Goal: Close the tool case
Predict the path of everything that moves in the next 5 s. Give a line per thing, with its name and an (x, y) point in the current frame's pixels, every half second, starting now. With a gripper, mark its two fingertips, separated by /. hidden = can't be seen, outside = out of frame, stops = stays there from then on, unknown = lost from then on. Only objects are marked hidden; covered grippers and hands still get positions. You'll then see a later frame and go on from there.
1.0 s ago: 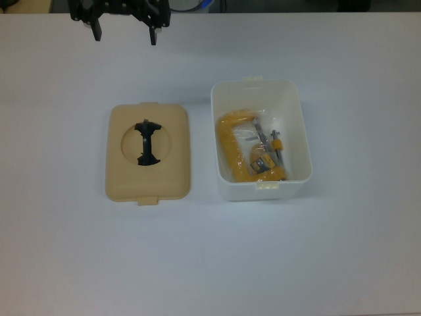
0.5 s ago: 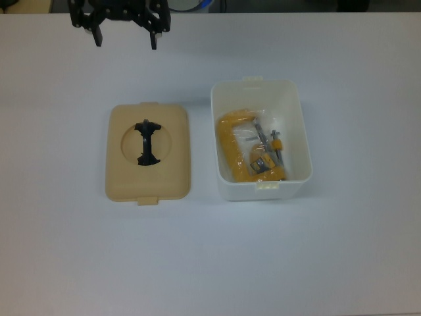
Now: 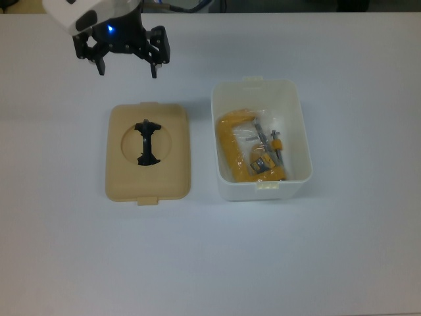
tan lid with black handle: (148, 152) (148, 152) (148, 152) (148, 152) (148, 152) (152, 153) (150, 157) (136, 142) (123, 113) (210, 117) (236, 112)
gripper: (106, 72)/(153, 75) (109, 105)/(153, 106) (110, 137)/(152, 137) (115, 134)/(155, 134) (135, 130)/(161, 128) (149, 132)/(159, 132) (150, 140)/(155, 140) (135, 130)/(140, 130) (116, 90)/(121, 90) (205, 92)/(210, 92) (235, 89)/(241, 89)

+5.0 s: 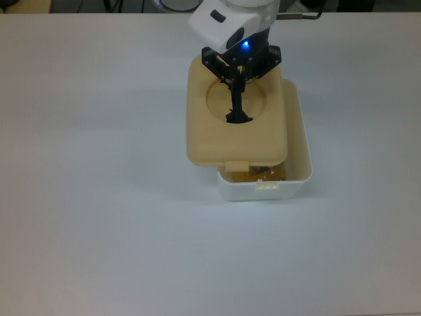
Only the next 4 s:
tan lid with black handle: (236, 112) (248, 124) (258, 124) (262, 124) (259, 125) stops
gripper: (235, 89)/(241, 89) (251, 103)/(257, 103) (259, 103)/(264, 103) (265, 103)/(270, 103) (262, 103)/(267, 104) (250, 106)/(276, 106) (224, 95)/(272, 98) (157, 22)/(209, 27) (132, 14)/(184, 19)

